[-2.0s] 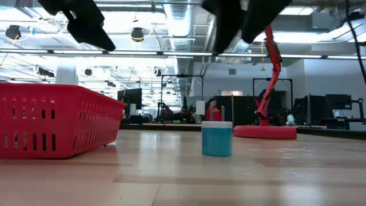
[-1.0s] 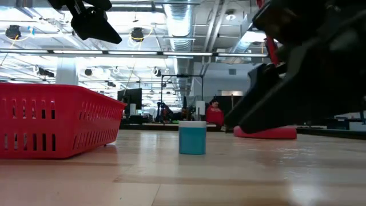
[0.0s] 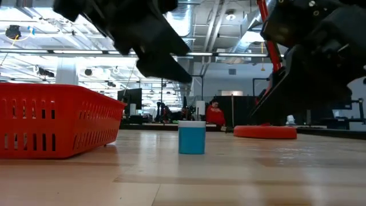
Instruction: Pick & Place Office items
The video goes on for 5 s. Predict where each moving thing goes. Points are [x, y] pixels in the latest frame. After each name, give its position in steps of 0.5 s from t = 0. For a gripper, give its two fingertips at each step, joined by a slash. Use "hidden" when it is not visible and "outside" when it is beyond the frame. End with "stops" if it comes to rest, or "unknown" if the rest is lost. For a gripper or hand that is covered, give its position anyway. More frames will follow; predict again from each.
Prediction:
blue and white plug adapter: [192, 136] [192, 136] [192, 136] [192, 136] [192, 136] [150, 119] [96, 97] [52, 82] [45, 97] [38, 113] [38, 112]
robot's left gripper: [188, 77]/[184, 53] [194, 103]/[195, 89] [196, 101]/[193, 91] [192, 130]/[188, 129] [196, 133]/[193, 134] [197, 131]/[196, 131] [134, 57]/[125, 45] [65, 89]/[51, 81] [70, 100]/[57, 95] [72, 109]/[58, 106] [75, 109]/[59, 105]
robot's right gripper: [253, 123]/[249, 123] [253, 128]/[250, 127] [249, 128]/[247, 126] [246, 128]/[245, 127] [248, 130]/[247, 128] [248, 131]/[247, 128] [248, 131]/[247, 128] [234, 128]/[238, 127] stops

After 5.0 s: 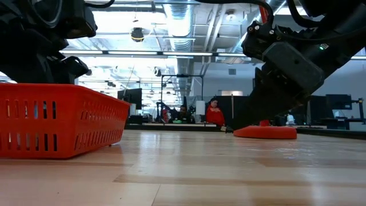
blue and white plug adapter: [38, 112] [38, 112] [40, 110] [43, 108] [44, 108] [44, 113] [43, 126] [42, 132] stops
robot's left gripper: [75, 109]/[59, 105] [76, 108]/[60, 105] [79, 97]/[61, 92] [70, 95]/[53, 88] [66, 96]/[50, 87] [65, 110]/[49, 105] [66, 101]/[49, 95] [93, 35]/[81, 23] [92, 23]/[83, 13] [90, 33]/[83, 25] [94, 45]/[87, 38]
robot's right gripper: [232, 128]/[237, 128] [232, 128]/[237, 128] [232, 128]/[238, 128] [232, 128]/[238, 128] [232, 128]/[238, 128] [232, 128]/[238, 128] [232, 127]/[237, 127] [252, 66]/[248, 80] [261, 45]/[253, 60] [271, 65]/[267, 76] [280, 62]/[276, 72]

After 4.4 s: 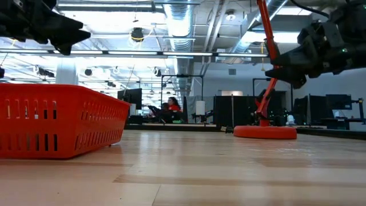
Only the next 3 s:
robot's left gripper: [90, 34]/[83, 26] [94, 40]/[86, 33] stops
robot's right gripper: [269, 62]/[265, 73] [279, 63]/[274, 73] [285, 50]/[279, 58] stops

